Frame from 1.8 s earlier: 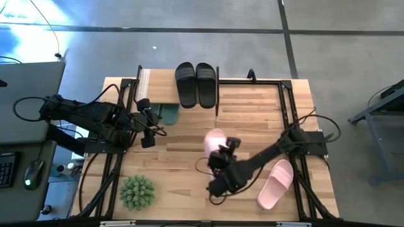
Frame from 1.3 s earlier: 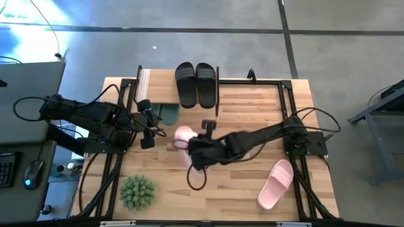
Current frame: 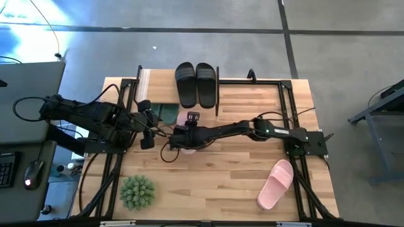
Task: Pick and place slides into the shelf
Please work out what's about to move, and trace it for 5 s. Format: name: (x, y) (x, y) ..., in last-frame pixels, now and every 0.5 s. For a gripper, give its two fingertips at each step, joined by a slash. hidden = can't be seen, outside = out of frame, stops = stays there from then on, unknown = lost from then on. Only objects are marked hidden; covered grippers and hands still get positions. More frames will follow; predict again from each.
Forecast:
pink slide sandal: (187, 132) (188, 125) (188, 121) stops
robot's right gripper: (188, 121)/(188, 121) (189, 114)/(189, 114) (190, 110)/(190, 110) (188, 111)/(188, 111) (186, 113)/(187, 110) (185, 114)/(186, 111) (185, 117)/(186, 114) (186, 118)/(187, 115) (185, 121)/(186, 117) (188, 123)/(189, 119) (189, 134)/(189, 130)

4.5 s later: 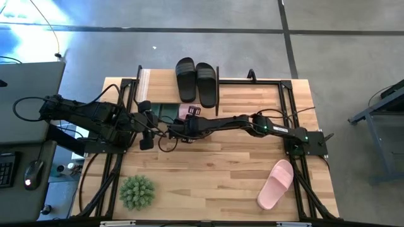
pink slide sandal: (188, 121) (188, 121) (188, 121) (188, 121) (188, 121) (188, 121) (188, 121) (189, 118) (189, 114) (190, 110) (190, 109)
robot's right gripper: (188, 123)/(189, 119) (189, 134)/(189, 130) (201, 148)/(201, 148) (202, 152)/(202, 152) (205, 148)/(205, 148) (196, 143)/(196, 143) (194, 142)/(194, 142) (187, 145)/(187, 145) (185, 136)/(185, 136) (185, 130)/(185, 130) (184, 131)/(184, 131)

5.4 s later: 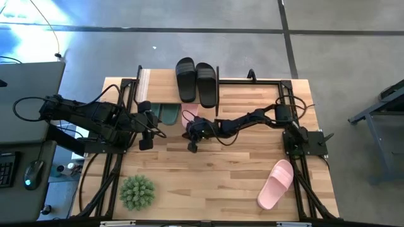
pink slide sandal: (276, 184) (276, 184) (276, 184) (276, 184) (276, 184) (276, 184) (276, 184) (276, 184) (273, 183) (267, 180) (223, 162)
robot's right gripper: (181, 137)/(181, 137) (183, 154)/(183, 154) (220, 154)/(221, 149) (244, 160)/(247, 155) (277, 174)/(281, 171) (280, 184)/(284, 181) (280, 185)/(284, 182) (280, 183)/(284, 181) (283, 179)/(287, 177) (274, 172)/(274, 172) (226, 151)/(226, 151)

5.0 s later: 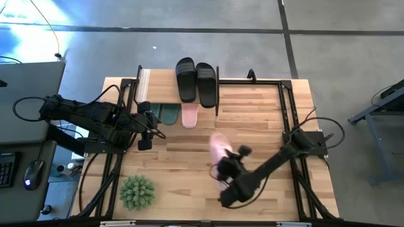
pink slide sandal: (223, 162) (186, 150) (193, 144) (201, 139) (204, 137) (203, 127) (203, 125) stops
robot's right gripper: (226, 151)/(226, 151) (185, 137)/(185, 137) (200, 134)/(200, 134) (205, 127)/(205, 127) (206, 124)/(206, 124) (207, 113)/(207, 113) (208, 110)/(208, 110) (197, 115)/(197, 115) (209, 114)/(209, 114) (208, 110)/(208, 110) (209, 109)/(209, 109)

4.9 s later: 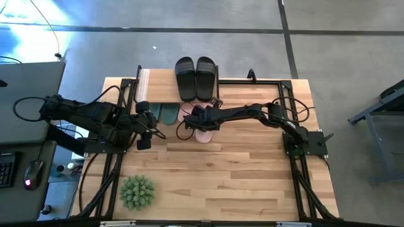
pink slide sandal: (203, 122) (203, 122) (203, 123) (204, 124) (204, 125) (204, 125) (204, 125) (204, 125) (205, 119) (206, 110) (206, 107)
robot's right gripper: (209, 109)/(209, 109) (206, 111)/(206, 111) (206, 116)/(207, 114) (205, 118)/(206, 114) (204, 121)/(206, 116) (201, 144)/(201, 144) (200, 152)/(200, 152) (202, 148)/(202, 148) (201, 139)/(201, 139) (202, 133)/(202, 133) (203, 129)/(203, 129)

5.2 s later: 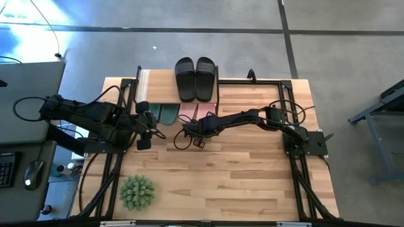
robot's right gripper: (203, 129)/(203, 129) (203, 133)/(203, 133) (182, 134)/(182, 134) (178, 124)/(178, 124) (179, 123)/(179, 123) (185, 122)/(185, 122) (185, 131)/(185, 131) (197, 136)/(197, 136) (202, 136)/(202, 136) (202, 127)/(202, 127) (202, 128)/(202, 128)

